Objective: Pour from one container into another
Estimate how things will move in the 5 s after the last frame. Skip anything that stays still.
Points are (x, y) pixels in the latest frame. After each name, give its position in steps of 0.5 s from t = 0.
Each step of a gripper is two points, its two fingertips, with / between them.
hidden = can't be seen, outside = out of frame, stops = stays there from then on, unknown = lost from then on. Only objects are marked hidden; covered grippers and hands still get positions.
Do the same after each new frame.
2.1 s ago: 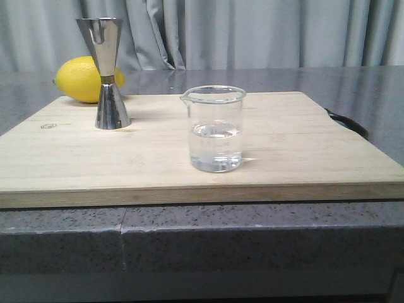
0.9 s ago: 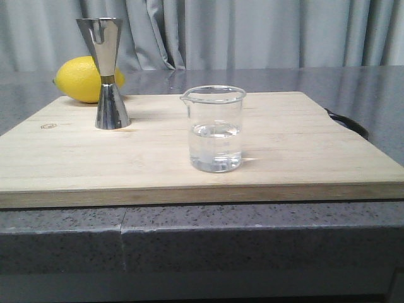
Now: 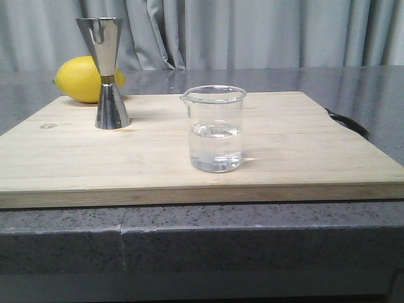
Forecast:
robot's left gripper: outside outside outside outside outside outside (51, 47)/(89, 42) (87, 60)/(124, 57) (89, 52)/(124, 47) (112, 70)/(144, 68) (127, 85)/(158, 85)
robot's right gripper: outside outside outside outside outside (371, 52)/outside (371, 70)/outside (348, 83)/(395, 72) (340, 85)/(387, 73) stops

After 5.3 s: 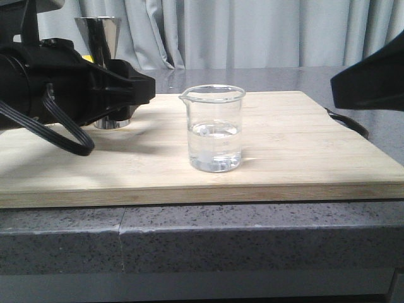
steel double-cone jigger: (106, 71) (107, 71) (112, 71) (112, 61) (109, 48) (107, 41) stops
robot's left gripper: (129, 87)/(160, 87) (130, 87)/(160, 87) (138, 85)/(150, 85) (140, 77)/(151, 77) (129, 43)/(140, 42) (131, 49)/(142, 48) stops
robot's right gripper: (340, 85)/(387, 73) (340, 85)/(387, 73) (340, 85)/(387, 73) (323, 98)/(367, 82) (266, 117)/(312, 94) (211, 133)/(259, 104) (207, 118)/(257, 91) (198, 126)/(247, 99) (191, 115)/(242, 93) (182, 125)/(232, 102) (177, 126)/(227, 103)

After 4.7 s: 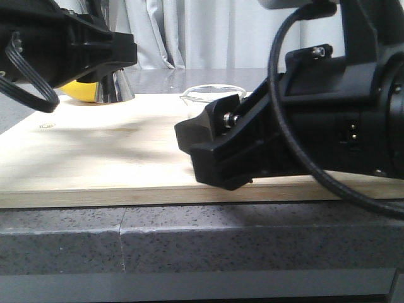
steel double-cone jigger: (107, 41) (107, 41) (107, 41) (108, 47) (114, 46) (127, 46) (133, 47) (134, 48) (138, 49) (138, 53) (138, 57)
small clear glass beaker: (215, 128) (215, 128) (218, 126) (213, 83) (225, 21) (188, 0) hidden hidden hidden hidden hidden
robot's left gripper: (131, 49)/(142, 48) (131, 49)/(142, 48) (131, 49)/(142, 48) (133, 57)/(144, 57) (137, 57)/(148, 58) (150, 58)/(161, 59) (156, 60)/(167, 60) (157, 60)/(167, 61) (160, 61)/(171, 62) (161, 65)/(171, 66) (160, 68)/(170, 70)
robot's right gripper: (179, 125)/(229, 102) (175, 126)/(224, 105) (179, 120)/(215, 104) (177, 74)/(215, 63) (192, 16)/(225, 6) outside outside outside outside outside outside

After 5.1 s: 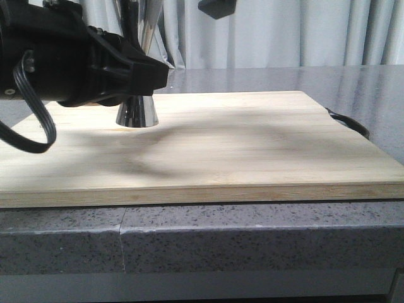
robot's right gripper: outside outside outside outside outside outside outside outside outside outside (267, 46)/(286, 45)

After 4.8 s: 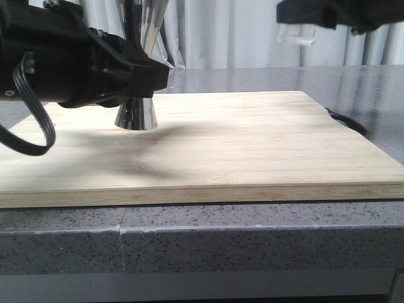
steel double-cone jigger: (140, 60) (140, 59) (140, 59) (140, 59) (140, 59) (140, 57) (131, 48) (108, 34) (101, 48) (104, 72) (105, 76)
small clear glass beaker: (297, 18) (279, 67) (276, 84) stops
robot's left gripper: (161, 70)/(170, 72) (161, 67)/(171, 69) (161, 67)/(171, 69) (161, 68)/(171, 69) (161, 68)/(171, 69) (162, 65)/(171, 66) (163, 54)/(173, 55) (134, 37)/(143, 36) (123, 55)/(132, 54) (128, 83)/(136, 83) (130, 83)/(138, 83)
robot's right gripper: (277, 15)/(298, 14) (259, 68)/(277, 65) (256, 85)/(272, 81) (252, 89)/(269, 84) (250, 89)/(276, 82) (254, 49)/(281, 42) outside outside stops

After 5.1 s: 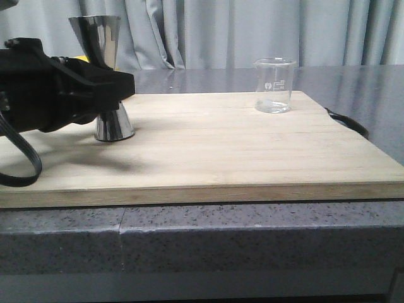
robot's left gripper: (130, 83)/(138, 83) (130, 83)/(138, 83) (130, 87)/(142, 87) (127, 87)/(148, 88) (119, 86)/(154, 86) (80, 112)/(112, 107) outside outside stops

